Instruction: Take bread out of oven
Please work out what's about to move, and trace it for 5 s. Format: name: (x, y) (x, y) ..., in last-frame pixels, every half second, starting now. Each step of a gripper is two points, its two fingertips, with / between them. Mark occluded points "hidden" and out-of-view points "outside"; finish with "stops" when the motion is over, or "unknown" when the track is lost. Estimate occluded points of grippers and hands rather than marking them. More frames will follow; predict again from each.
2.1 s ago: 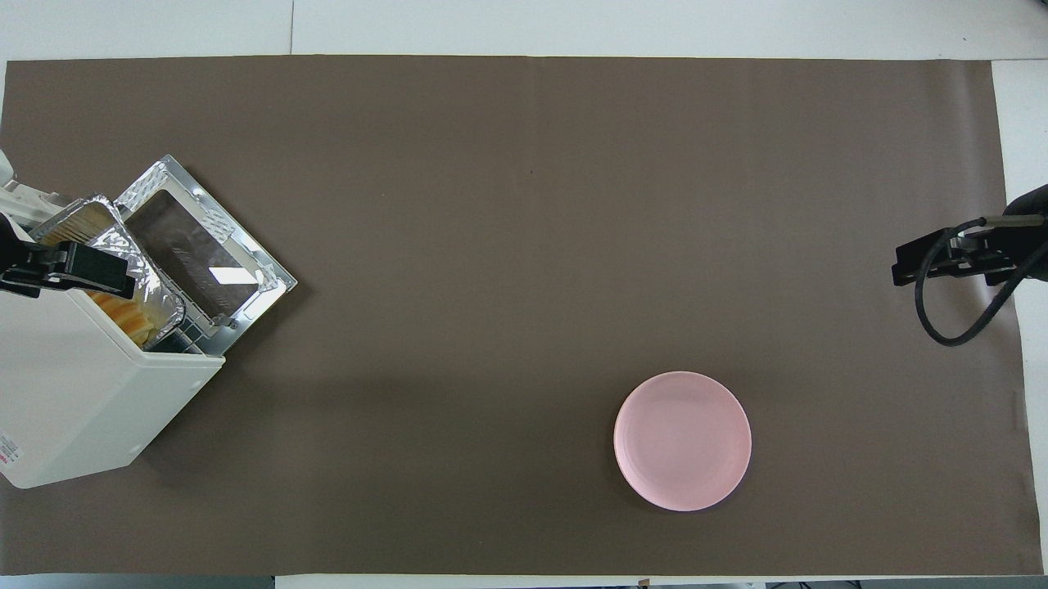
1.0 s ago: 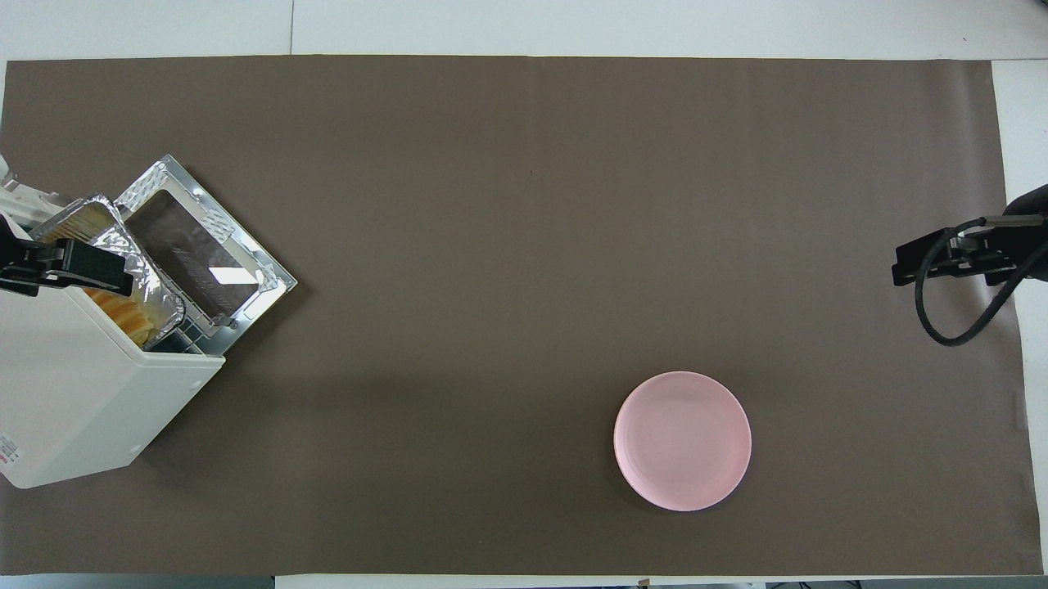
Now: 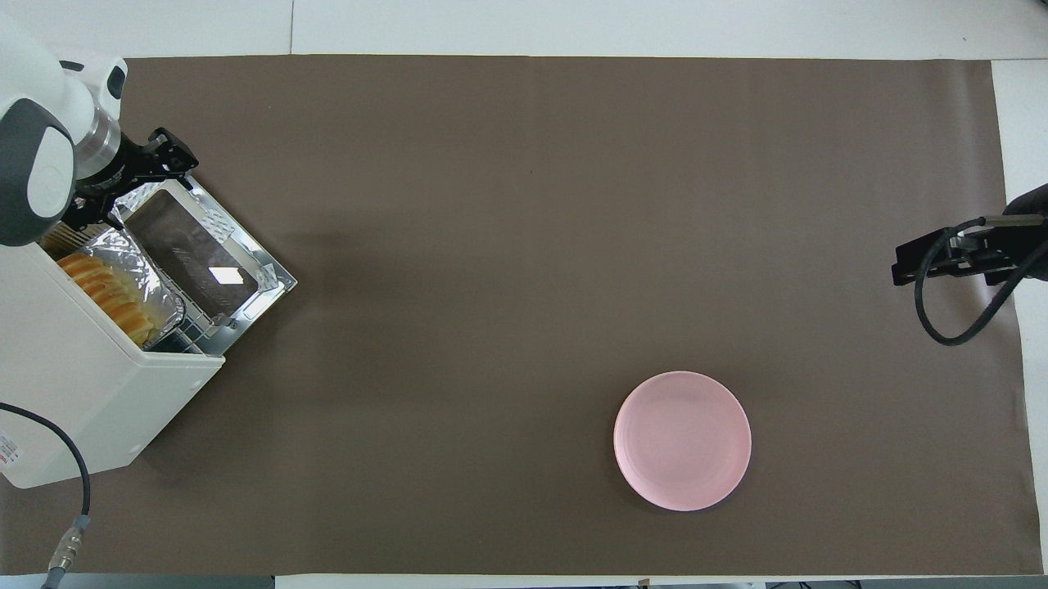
foil tray: (108, 281) (108, 281) (111, 280) (171, 252) (315, 252) (417, 275) (463, 293) stops
golden ridged bread: (106, 299) (106, 299) (109, 297) (168, 261) (308, 261) hidden hidden (450, 299) stops
robot's left gripper: (179, 183)/(113, 219) (175, 220)/(115, 256) (174, 244)/(140, 266) (191, 213)/(189, 213) (392, 216)/(390, 216) (483, 261)/(482, 261) (513, 286)/(496, 285) (429, 218)/(358, 230) (222, 263)/(133, 274) (159, 309)/(64, 316) (165, 321)/(73, 324)
robot's right gripper: (986, 274)/(899, 275) (986, 274)/(899, 275) (986, 274)/(899, 275) (986, 274)/(899, 275) (994, 275)/(906, 275) (1000, 278)/(912, 278) (1006, 288)/(916, 288) (820, 272)/(742, 285) (626, 282)/(558, 294) (569, 275)/(507, 281) (569, 278)/(511, 280)

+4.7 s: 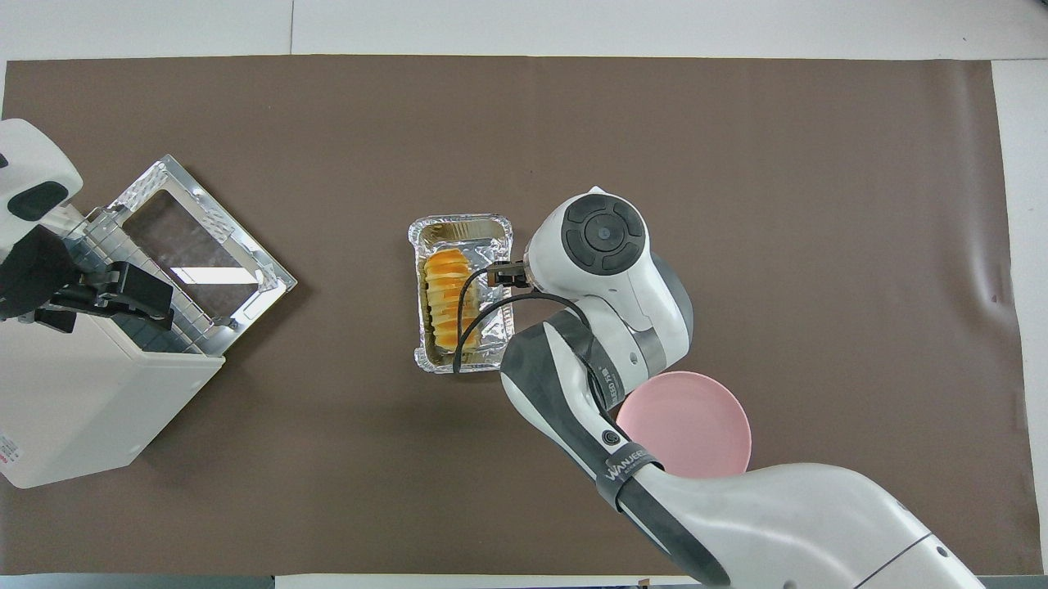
foil tray: (463, 293) (463, 293) (463, 293) (460, 295) (475, 283) (576, 252) (666, 260) (687, 279) stops
golden ridged bread: (450, 299) (450, 299) (450, 299) (449, 301) (464, 290) (560, 261) (647, 270) (666, 288) stops
robot's right gripper: (568, 276)/(508, 279) (568, 280)/(510, 282) (539, 293)/(481, 293) (524, 307)/(488, 307) (500, 314)/(499, 314) (628, 257)/(627, 257) (724, 281)/(723, 281) (741, 280)/(719, 281) (721, 269)/(664, 274) (709, 268)/(657, 271) (707, 277)/(656, 279)

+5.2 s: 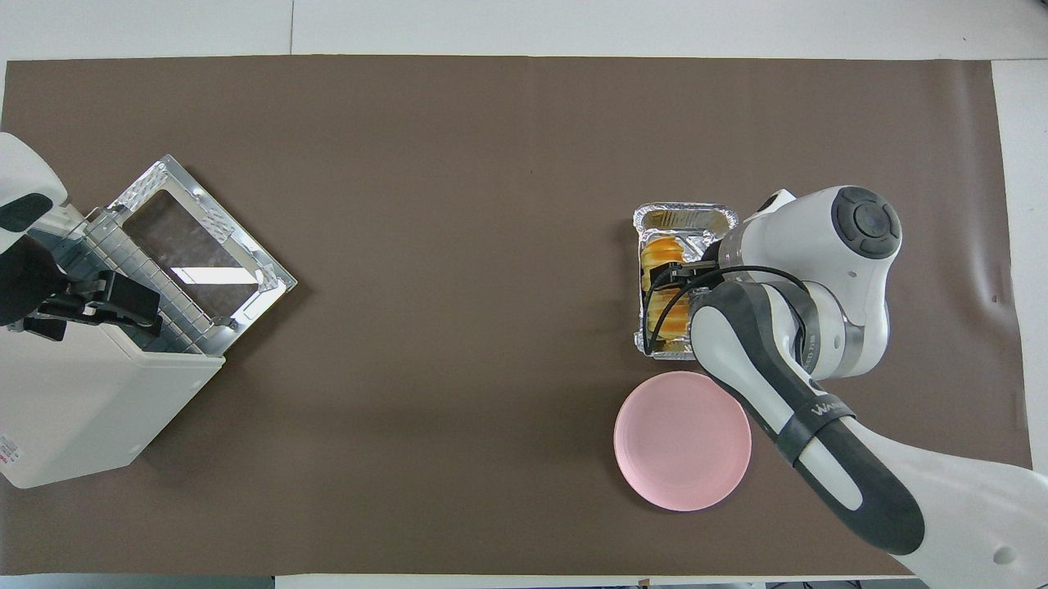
golden ridged bread: (663, 290) (665, 289) (677, 290) (701, 324) (703, 433) (692, 469) (686, 454) stops
robot's right gripper: (706, 282)/(656, 283) (684, 290)/(656, 291) (685, 288)/(677, 288) (716, 331)/(711, 330) (716, 454)/(711, 455) (696, 469)/(691, 470) (690, 456)/(685, 456) (702, 440)/(669, 442) (802, 380)/(732, 379) (936, 335)/(849, 336) (948, 308)/(863, 310)

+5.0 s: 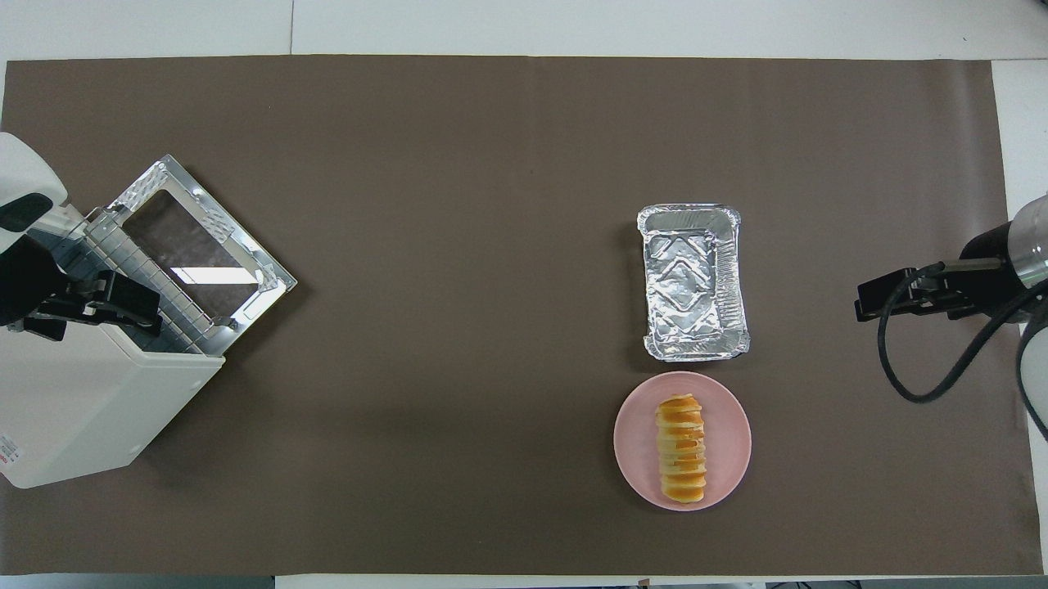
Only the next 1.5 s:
robot's right gripper: (947, 309)/(862, 311) (966, 291)/(879, 292) stops

